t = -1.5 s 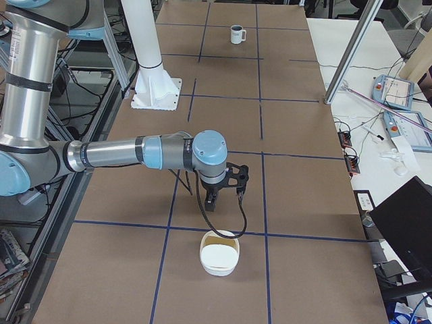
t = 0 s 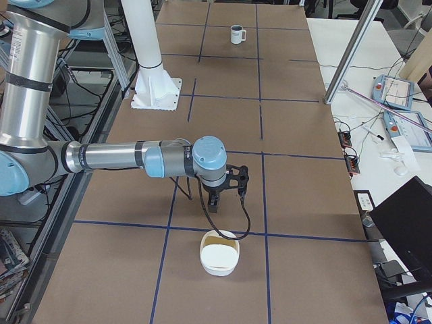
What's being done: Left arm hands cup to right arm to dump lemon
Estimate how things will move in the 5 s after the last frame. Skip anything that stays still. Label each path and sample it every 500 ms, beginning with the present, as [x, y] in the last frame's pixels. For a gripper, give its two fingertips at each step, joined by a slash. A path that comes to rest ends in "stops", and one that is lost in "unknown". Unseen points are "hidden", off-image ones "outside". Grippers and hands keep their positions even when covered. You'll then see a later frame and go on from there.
white mug: [237, 34] [237, 34] [237, 34] [237, 34] [237, 34] [240, 36] [247, 38] [251, 47] [255, 58] [258, 69] [260, 76]
robot's left gripper: outside outside outside/[232, 2] [238, 12]/[236, 17] [237, 26]/[235, 31] [235, 31]/[233, 35] [241, 36]/[241, 36] [251, 43]/[252, 44] [248, 57]/[249, 57] [250, 69]/[251, 69] [254, 74]/[254, 75]
robot's right gripper: [218, 184]/[215, 207] [212, 189]/[209, 212] [212, 189]/[209, 212] [215, 186]/[214, 209] [217, 184]/[217, 207] [218, 183]/[218, 206] [231, 170]/[233, 192] [256, 136]/[263, 156] [270, 106]/[277, 122] [264, 90]/[272, 104] [256, 83]/[264, 94]

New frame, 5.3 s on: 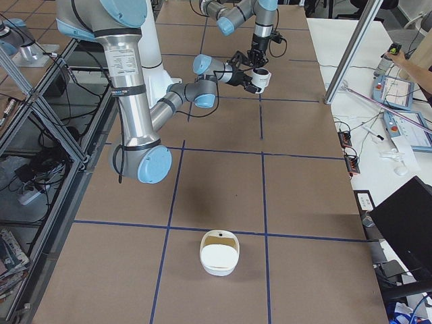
white mug: [261, 80] [257, 80] [254, 81] [252, 81] [250, 80] [251, 80] [252, 81] [251, 98] [246, 131] [236, 168] [225, 206]
robot's left gripper: [254, 75]/[254, 76] [252, 76]/[252, 77] [247, 76]/[248, 77] [245, 75]/[246, 76] [244, 74]/[245, 74] [242, 72]/[243, 73] [239, 59]/[249, 65] [246, 44]/[257, 47] [246, 41]/[256, 43] stops
robot's right gripper: [252, 81]/[260, 90] [245, 81]/[254, 89] [244, 81]/[253, 89] [244, 82]/[253, 90] [245, 82]/[254, 90] [246, 83]/[254, 90] [247, 84]/[255, 91] [248, 101]/[255, 108] [246, 128]/[249, 142] [230, 176]/[231, 195] [226, 194]/[225, 215]

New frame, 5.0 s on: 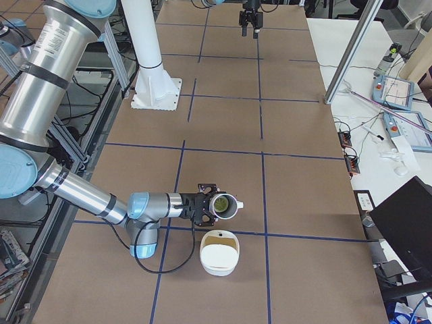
white mug: [225, 206] [226, 211] [226, 213] [227, 213] [228, 212] [235, 208] [253, 195] [266, 166] [278, 135] [281, 107] [269, 88]
robot's left gripper: [245, 39]/[255, 41] [245, 38]/[256, 39] [245, 36]/[255, 37] [245, 36]/[255, 37] [245, 36]/[255, 37] [246, 36]/[256, 37] [246, 37]/[256, 39] [248, 38]/[258, 39] [252, 41]/[261, 44] [257, 47]/[266, 51] [257, 46]/[265, 51]
robot's right gripper: [226, 194]/[225, 215] [229, 196]/[224, 214] [236, 198]/[229, 208] [237, 205]/[229, 205] [236, 209]/[228, 202] [245, 199]/[237, 196] [261, 182]/[252, 189] [282, 153]/[273, 167] [285, 122]/[282, 140] [278, 104]/[280, 120] [266, 86]/[269, 99]

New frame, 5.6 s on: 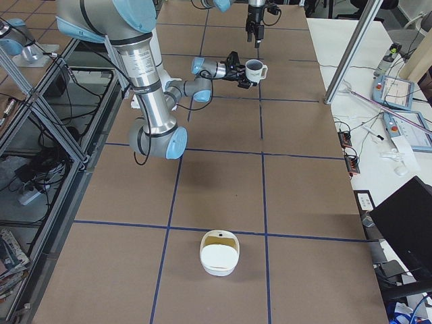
white mug: [254, 72] [252, 70] [250, 69] [249, 68] [249, 67] [248, 66] [253, 59] [250, 47] [245, 36] [242, 31] [238, 30]
robot's left gripper: [249, 45]/[256, 50] [244, 51]/[250, 57] [240, 55]/[245, 61] [241, 58]/[246, 64] [243, 60]/[247, 65] [245, 63]/[246, 63] [249, 55]/[250, 56] [254, 37]/[254, 38] [245, 30]/[245, 30] [243, 27]/[243, 27] [237, 28]/[237, 28]
robot's right gripper: [254, 74]/[257, 84] [251, 71]/[253, 80] [250, 71]/[253, 80] [248, 72]/[251, 80] [248, 70]/[251, 79] [248, 69]/[251, 77] [244, 79]/[248, 87] [244, 84]/[249, 92] [255, 96]/[261, 107] [267, 108]/[274, 122] [268, 121]/[276, 138]

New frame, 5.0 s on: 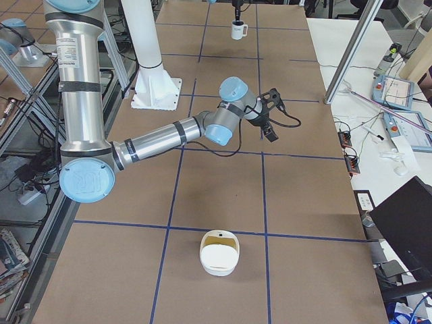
robot's left gripper: [237, 28]/[237, 28] [238, 31]/[238, 32] [236, 31]/[236, 32] [243, 11]/[242, 15] outside outside outside outside stops
robot's right gripper: [268, 121]/[277, 138] [268, 123]/[276, 140] [268, 124]/[276, 142] [266, 143]/[276, 161] [251, 170]/[262, 192] [229, 186]/[235, 210] [222, 189]/[225, 213] [220, 186]/[223, 209] [214, 188]/[217, 211] [214, 198]/[217, 221] [212, 195]/[216, 218]

